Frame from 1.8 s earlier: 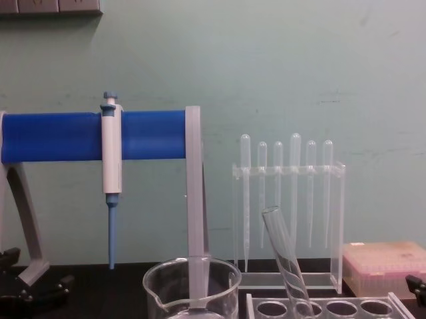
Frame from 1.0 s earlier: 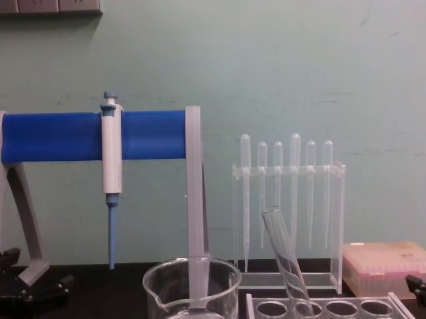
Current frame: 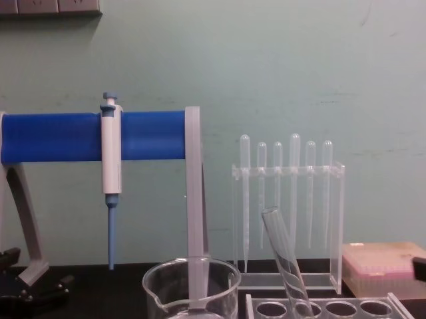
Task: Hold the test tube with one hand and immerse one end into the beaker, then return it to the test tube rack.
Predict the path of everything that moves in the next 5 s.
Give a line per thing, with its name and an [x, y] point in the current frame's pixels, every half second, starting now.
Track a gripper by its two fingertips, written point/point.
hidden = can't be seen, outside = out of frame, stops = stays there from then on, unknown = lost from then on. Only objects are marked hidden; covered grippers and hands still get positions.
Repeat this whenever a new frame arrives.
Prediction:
glass test tube: [298, 292] [298, 292] [299, 289] [305, 269] [311, 250] [318, 219] [319, 211] stops
right gripper: [415, 267]/[425, 236] [328, 280]/[354, 240] [260, 283]/[298, 238] [271, 245]/[301, 214] [282, 206]/[305, 191] [293, 163]/[313, 157] [296, 156]/[315, 150] stops

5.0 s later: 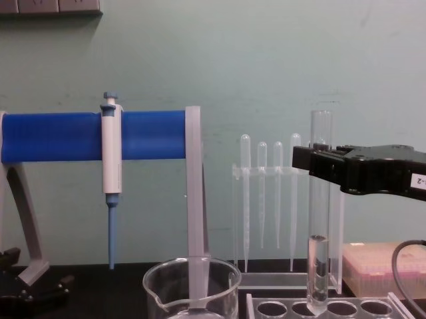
glass test tube: [319, 213] [319, 213] [319, 213] [319, 213] [319, 213] [319, 213] [276, 159] [221, 208] [192, 252] [197, 275] [197, 276]
right gripper: [296, 158]/[315, 152] [296, 158]/[315, 152] [296, 158]/[315, 152] [296, 158]/[315, 152] [296, 158]/[315, 152] [296, 158]/[315, 152] [253, 106]/[273, 101] [197, 155]/[217, 148] [167, 202]/[187, 193] [172, 227]/[192, 218] [172, 228]/[192, 218]

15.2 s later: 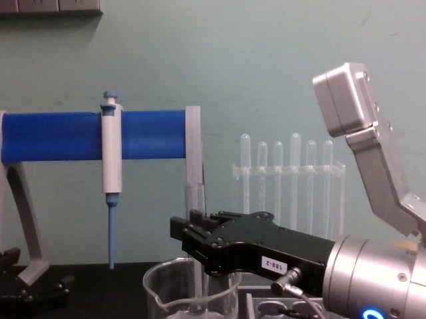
glass test tube: [197, 275] [197, 275] [199, 212] [200, 149] [243, 184] [286, 219] [309, 248] [304, 267] [299, 285] [298, 289] [298, 290]
right gripper: [173, 227]/[192, 218] [173, 227]/[192, 218] [174, 161]/[194, 154] [175, 94]/[196, 90] [217, 130]/[238, 125] [260, 167]/[280, 160] [282, 198]/[303, 189] [276, 222]/[298, 209] [270, 245]/[293, 229] [316, 261]/[333, 241] [375, 276]/[385, 251]

